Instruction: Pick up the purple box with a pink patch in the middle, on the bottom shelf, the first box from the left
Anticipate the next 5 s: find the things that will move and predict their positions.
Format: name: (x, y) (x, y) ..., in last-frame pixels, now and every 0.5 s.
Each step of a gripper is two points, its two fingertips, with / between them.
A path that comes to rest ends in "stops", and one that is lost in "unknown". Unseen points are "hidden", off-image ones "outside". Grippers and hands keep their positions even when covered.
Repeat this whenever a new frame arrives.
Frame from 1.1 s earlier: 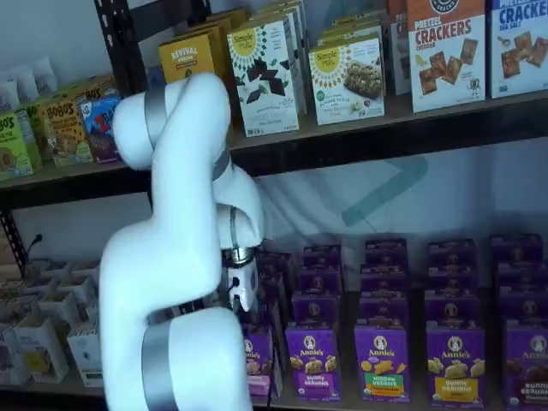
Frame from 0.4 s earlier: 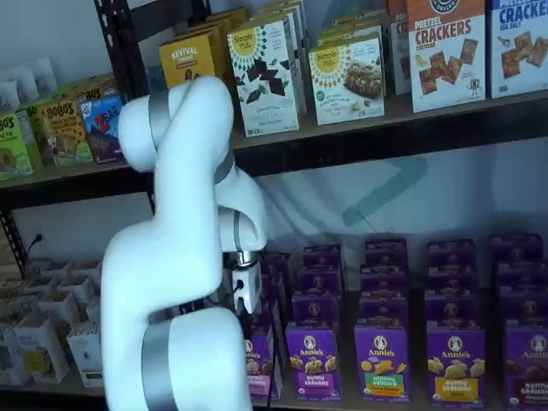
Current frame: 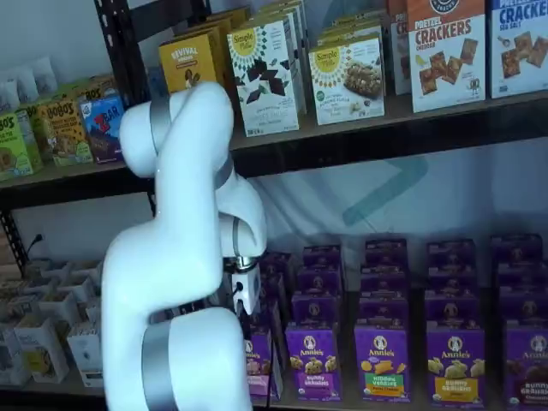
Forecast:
gripper: (247, 336)/(256, 310) (249, 338)/(258, 313) (253, 341)/(262, 317) (256, 346)/(264, 322) (255, 352)/(264, 328) (255, 355)/(264, 332) (256, 355)/(263, 335) (257, 354)/(263, 337) (257, 353)/(262, 339) stops

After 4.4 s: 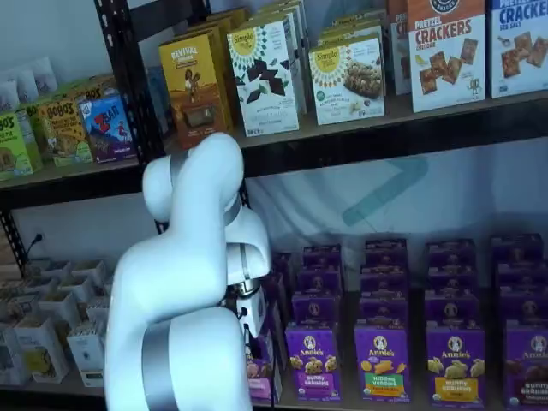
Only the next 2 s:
gripper: (258, 352)/(261, 343) (259, 353)/(262, 343) (258, 357)/(261, 346) (258, 352)/(261, 341) (259, 339)/(263, 328)

